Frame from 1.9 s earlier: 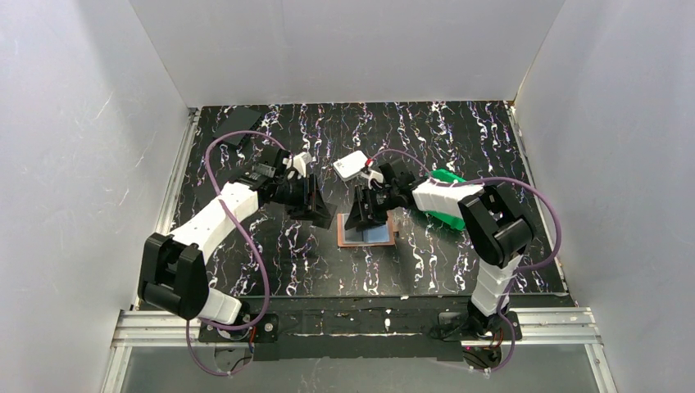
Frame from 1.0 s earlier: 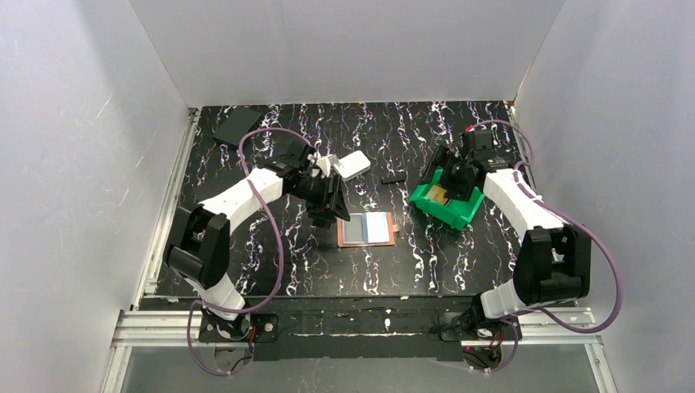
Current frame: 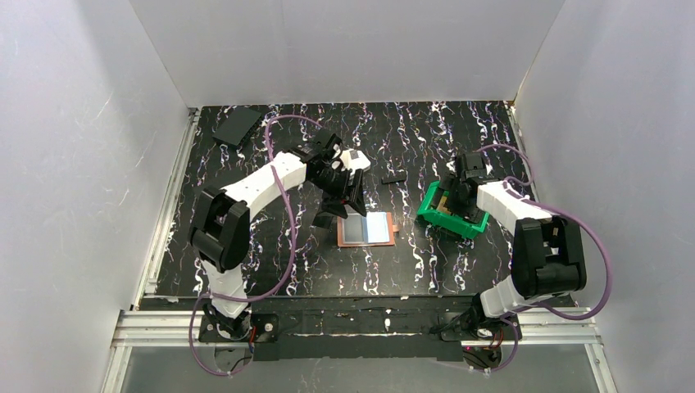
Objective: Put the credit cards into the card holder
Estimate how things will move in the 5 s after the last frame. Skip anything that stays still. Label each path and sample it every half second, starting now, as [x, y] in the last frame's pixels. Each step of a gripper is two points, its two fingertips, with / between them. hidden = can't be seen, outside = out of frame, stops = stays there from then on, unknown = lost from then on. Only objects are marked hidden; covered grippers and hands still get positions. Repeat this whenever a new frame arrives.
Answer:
green plastic bin: [453, 211] [453, 211] [452, 211] [452, 209] [453, 207] [452, 207] [450, 206] [449, 206] [447, 205] [447, 205] [442, 201]
orange credit card: [444, 204] [444, 204] [443, 204] [444, 203] [445, 203] [443, 202] [439, 200] [438, 199] [437, 198] [437, 198] [431, 191]
robot's left gripper: [348, 217]/[365, 214] [330, 194]/[350, 188] [314, 199]/[334, 190] stops
robot's right gripper: [437, 208]/[463, 219] [437, 197]/[461, 205] [434, 202]/[458, 210] [446, 195]/[448, 196] [445, 200]/[451, 203] [438, 197]/[447, 200] [429, 192]/[440, 196] [420, 187]/[433, 193] [419, 191]/[437, 199] [423, 194]/[447, 205] [414, 185]/[435, 197]

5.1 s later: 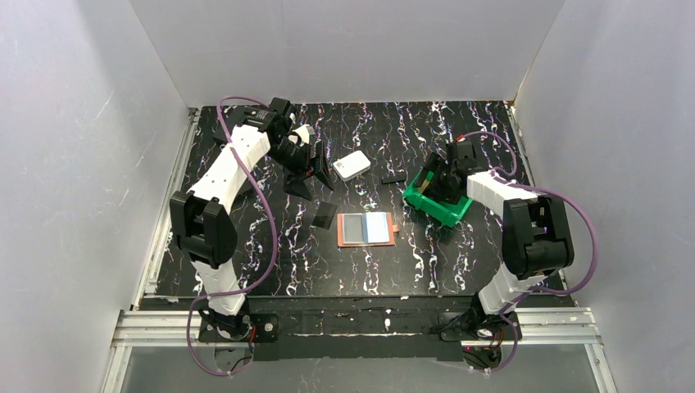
black credit card: hidden hidden hidden hidden hidden hidden [441, 189] [443, 182] [446, 174] stops
robot's left gripper: [313, 198]/[333, 188] [313, 199]/[333, 189] [313, 199]/[334, 189] [313, 199]/[334, 189] [313, 199]/[334, 189] [312, 198]/[333, 188] [312, 198]/[333, 187] [316, 201]/[336, 190] [351, 204]/[369, 196] [409, 170]/[422, 163] [423, 168]/[435, 160]
robot's right gripper: [415, 186]/[437, 197] [418, 186]/[437, 197] [427, 187]/[449, 199] [430, 190]/[454, 203] [429, 191]/[452, 203] [433, 191]/[448, 199] [437, 182]/[452, 190] [441, 175]/[457, 183] [441, 159]/[453, 170] [445, 164]/[453, 178] [448, 161]/[452, 173]

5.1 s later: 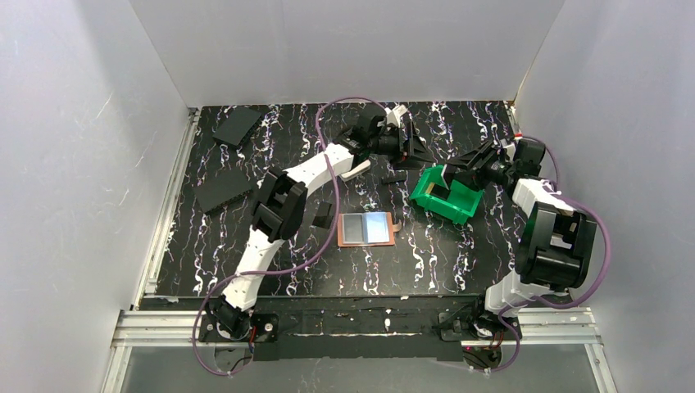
robot's left gripper: [423, 167]/[434, 160] [431, 174]/[443, 165] [428, 182]/[441, 171] [432, 176]/[445, 163] [435, 174]/[445, 162] [439, 174]/[448, 164] [439, 174]/[447, 164] [437, 177]/[445, 168] [438, 175]/[445, 165] [435, 182]/[444, 170] [436, 184]/[444, 173]

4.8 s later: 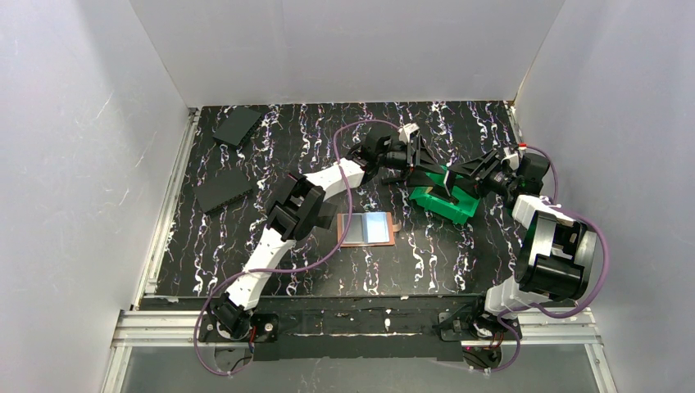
orange credit card: [437, 190] [437, 190] [439, 187] [445, 179] [446, 178] [446, 176] [447, 174] [448, 172] [450, 178] stops

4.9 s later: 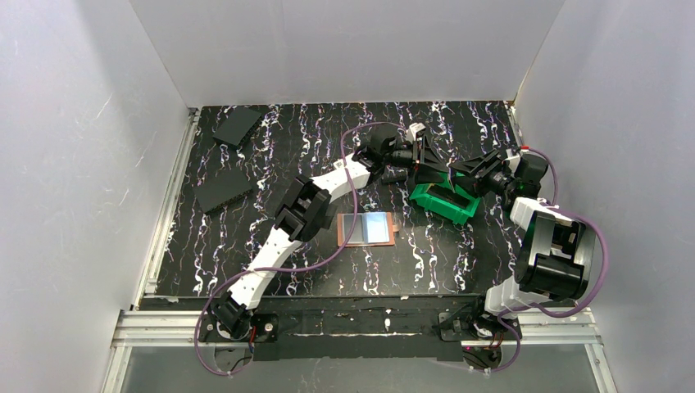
orange credit card: [450, 179] [445, 180] [448, 182] [448, 180] [445, 176] [443, 172] [440, 172] [440, 170] [436, 168] [411, 179] [386, 208]
black credit card: [453, 180] [454, 186] [455, 189] [457, 190] [458, 192] [458, 195] [454, 195] [453, 194] [453, 194] [453, 194] hidden
robot's left gripper: [445, 180]/[450, 171] [448, 178]/[452, 170] [449, 175]/[451, 170] [442, 179]/[443, 179] [435, 185]/[436, 185] [435, 174]/[436, 174] [432, 170]/[432, 170] [431, 171]/[432, 170] [432, 166]/[432, 166] [409, 190]/[414, 183] [359, 211]/[365, 208]
robot's right gripper: [450, 165]/[452, 177] [449, 169]/[450, 181] [453, 169]/[454, 182] [457, 165]/[458, 177] [456, 171]/[461, 182] [457, 179]/[464, 191] [455, 180]/[466, 196] [448, 165]/[453, 177] [443, 168]/[444, 174] [440, 168]/[440, 168] [383, 206]/[383, 206]

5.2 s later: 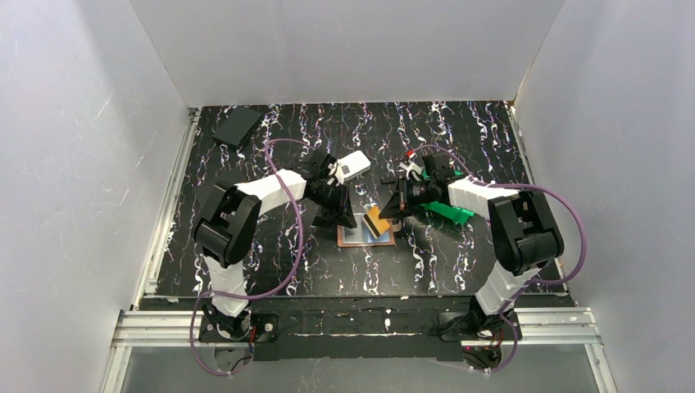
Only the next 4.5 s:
orange credit card: [376, 221] [375, 226] [374, 226] [369, 223] [366, 222] [365, 222] [364, 223] [361, 224] [357, 225] [350, 227]
robot's left gripper: [353, 226]/[356, 225] [349, 233]/[351, 232] [349, 233]/[351, 233] [349, 235]/[351, 234] [349, 236]/[351, 236] [349, 236]/[351, 236] [349, 237]/[351, 236] [341, 236]/[350, 233] [332, 235]/[334, 234] [335, 235]/[336, 235]
robot's right gripper: [380, 216]/[380, 216] [379, 220]/[379, 220] [378, 220]/[378, 220] [370, 215]/[370, 215] [370, 214]/[370, 214] [371, 215]/[371, 215] [367, 218]/[367, 218] [365, 220]/[365, 220] [365, 221]/[365, 221] [354, 224]/[354, 224]

